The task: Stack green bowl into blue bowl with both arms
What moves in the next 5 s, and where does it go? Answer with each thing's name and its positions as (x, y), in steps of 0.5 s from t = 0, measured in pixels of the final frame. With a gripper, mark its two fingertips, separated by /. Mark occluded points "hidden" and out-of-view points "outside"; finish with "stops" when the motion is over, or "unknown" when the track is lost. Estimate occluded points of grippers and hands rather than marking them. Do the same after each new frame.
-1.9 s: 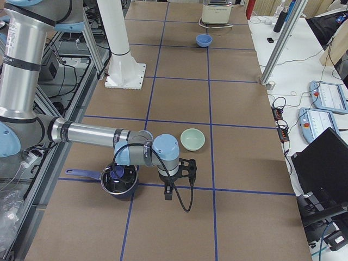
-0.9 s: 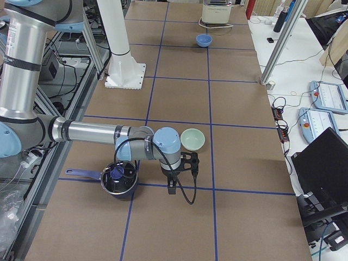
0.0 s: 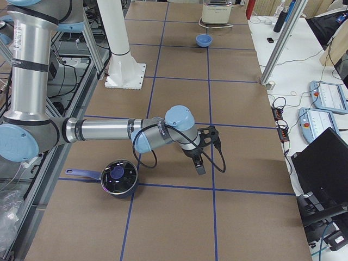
blue bowl: (204, 40) (204, 40) (204, 40) (204, 40) (204, 40) (205, 41) (203, 45) (197, 57) (191, 69) (188, 74) (188, 74)
robot's left gripper: outside (212, 4)/(207, 8) (208, 22)/(206, 27) (206, 31)/(205, 36) (206, 34)/(205, 37) (206, 37)/(206, 37) (206, 36)/(206, 36) (198, 52)/(198, 52) (191, 66)/(191, 66) (189, 68)/(189, 68) (189, 68)/(189, 69)
robot's right gripper: (197, 153)/(203, 171) (203, 141)/(208, 159) (204, 133)/(207, 149) stops

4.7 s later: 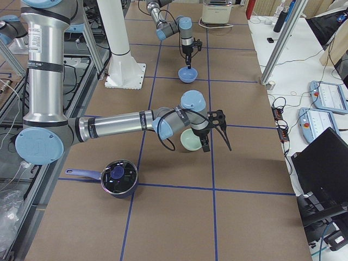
green bowl: (192, 139) (192, 139) (192, 139) (192, 139) (192, 139) (192, 139) (194, 136) (195, 130) (200, 112) (204, 88) (197, 79)
robot's left gripper: (189, 68)/(188, 69) (191, 63)/(190, 67) (204, 32)/(201, 37) outside/(210, 2) outside outside outside outside outside outside outside
robot's right gripper: (204, 133)/(207, 149) (203, 133)/(207, 149) (201, 134)/(205, 151) (197, 137)/(201, 152) (193, 142)/(198, 155) (195, 143)/(200, 154) (196, 148)/(197, 152) (196, 147)/(197, 148) (202, 122)/(203, 122) (203, 87)/(203, 88) (194, 69)/(193, 69)

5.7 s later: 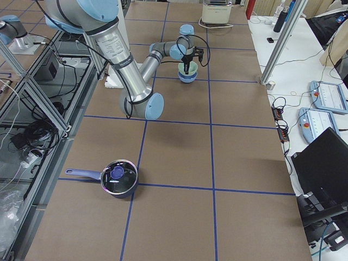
robot's right gripper: (187, 74)/(187, 74) (186, 77)/(186, 78) (186, 78)/(186, 79) (186, 78)/(186, 79) (192, 74)/(191, 80) (214, 78)/(213, 89) (221, 111)/(223, 125) (205, 152)/(205, 168) (190, 172)/(187, 190) (188, 174)/(185, 192) (188, 174)/(185, 192)

